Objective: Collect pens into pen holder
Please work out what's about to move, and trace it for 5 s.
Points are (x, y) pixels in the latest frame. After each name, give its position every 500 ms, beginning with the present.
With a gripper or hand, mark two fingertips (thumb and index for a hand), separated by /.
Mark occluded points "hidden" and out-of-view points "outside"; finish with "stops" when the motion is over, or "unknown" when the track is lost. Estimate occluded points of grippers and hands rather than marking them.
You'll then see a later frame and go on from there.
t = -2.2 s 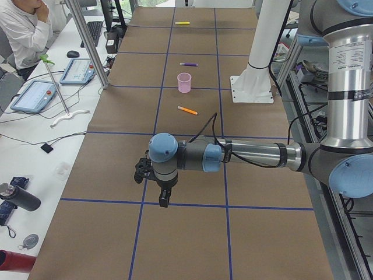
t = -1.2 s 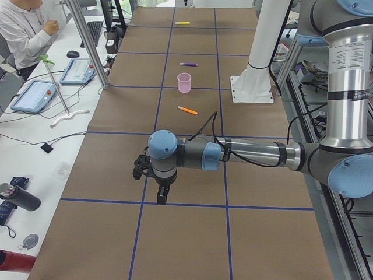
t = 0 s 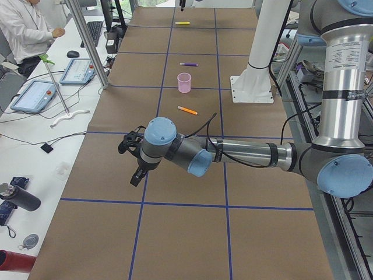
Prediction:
human hand on the right: (61, 29)/(65, 32) (61, 29)/(65, 32) (58, 29)/(62, 32) (51, 30)/(54, 34) (44, 30)/(47, 35) (38, 29)/(41, 34) (31, 27)/(35, 32) (27, 25)/(30, 31) (25, 24)/(28, 30) stops
robot's right gripper: (182, 12)/(180, 7) (180, 22)/(180, 16) (177, 25)/(177, 20) stops

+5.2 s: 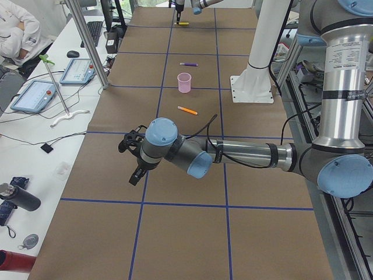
yellow pen: (181, 23) (181, 23) (181, 23) (181, 23) (181, 23) (181, 23) (174, 19) (168, 15) (164, 16) (167, 28) (173, 46)
robot's left gripper: (135, 181)/(148, 164) (135, 182)/(148, 165) (135, 182)/(148, 165) (135, 182)/(148, 165) (135, 183)/(148, 165) (135, 183)/(148, 166) (135, 183)/(148, 166) (132, 179)/(146, 162) (133, 172)/(148, 157) (134, 162)/(148, 148) (138, 152)/(150, 138)
robot's right gripper: (178, 25)/(178, 23) (177, 25)/(177, 23) (177, 25)/(177, 23) (177, 25)/(177, 24) (177, 26)/(177, 24) (177, 26)/(177, 24) (173, 23)/(173, 22) (163, 16)/(162, 15) (159, 16)/(159, 15) (159, 25)/(158, 25) (166, 46)/(165, 45)

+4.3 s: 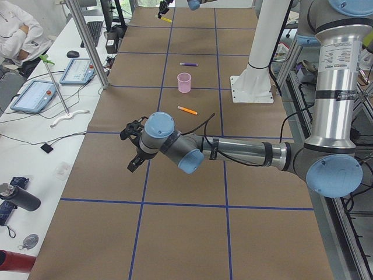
yellow pen: (164, 19) (170, 37) (176, 55) (178, 64) (181, 74) (183, 80) stops
robot's left gripper: (134, 168)/(148, 153) (136, 155)/(149, 142) (139, 150)/(151, 137) (140, 149)/(152, 136) (140, 149)/(152, 136) (140, 149)/(152, 136) (144, 148)/(154, 134) (157, 152)/(164, 139) (170, 154)/(176, 141) (175, 152)/(179, 143) (177, 151)/(180, 145)
robot's right gripper: (159, 20)/(158, 19) (161, 35)/(160, 34) (171, 54)/(170, 53) (174, 62)/(174, 61) (176, 68)/(176, 67) (179, 69)/(176, 64) (171, 64)/(168, 60) (161, 49)/(159, 44) (160, 31)/(158, 26) (162, 26)/(159, 21) (163, 25)/(160, 20)

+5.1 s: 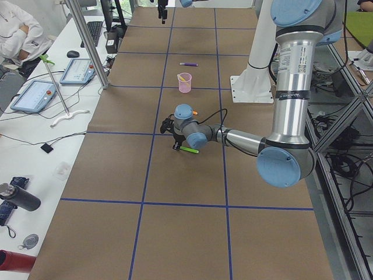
green pen: (188, 149) (188, 150) (188, 150) (186, 137) (182, 112) (178, 87) hidden hidden hidden hidden hidden
robot's left gripper: (177, 150)/(180, 145) (178, 150)/(180, 146) (179, 150)/(180, 147) (179, 143)/(180, 141) (171, 111)/(173, 109) (165, 77)/(167, 75) (170, 60)/(172, 58) (172, 65)/(174, 63) (174, 66)/(177, 64) (174, 69)/(184, 59) (171, 79)/(181, 70)

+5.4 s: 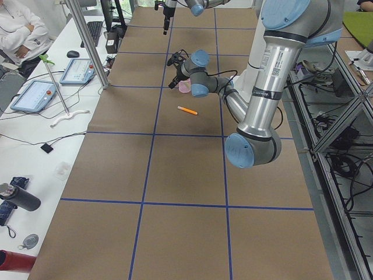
purple pen: hidden hidden (189, 64) (189, 64) (189, 64) (189, 64) (189, 64) (186, 62) (181, 59) (176, 56) (176, 60)
robot's left gripper: (170, 87)/(178, 77) (166, 100)/(173, 88) (166, 110)/(173, 97) (166, 109)/(172, 96) (165, 108)/(172, 95) (165, 109)/(171, 96) (164, 109)/(171, 96) (165, 109)/(171, 96) (165, 111)/(171, 98) (165, 112)/(171, 100) (164, 114)/(170, 101)
robot's right gripper: (164, 36)/(165, 30) (170, 47)/(172, 41) (177, 56)/(179, 50) (183, 64)/(185, 58) (185, 67)/(186, 62) (186, 67)/(186, 64) (186, 67)/(186, 65) (184, 64)/(184, 62) (173, 56)/(174, 55) (173, 57)/(173, 56) (175, 61)/(175, 60)

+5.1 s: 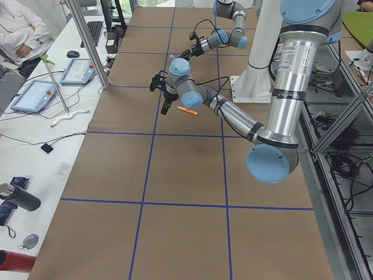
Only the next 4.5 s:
robot's left gripper: (164, 114)/(170, 101) (163, 114)/(169, 102) (163, 113)/(169, 101) (166, 105)/(173, 93) (173, 104)/(179, 92) (179, 109)/(184, 99) (180, 110)/(185, 102) (180, 111)/(184, 106) stops
robot's right gripper: (175, 62)/(175, 61) (175, 67)/(176, 65) (176, 67)/(177, 62) (169, 62)/(171, 57) (160, 47)/(162, 42) (159, 33)/(159, 28) (160, 24)/(159, 20) (160, 22)/(159, 17) stops

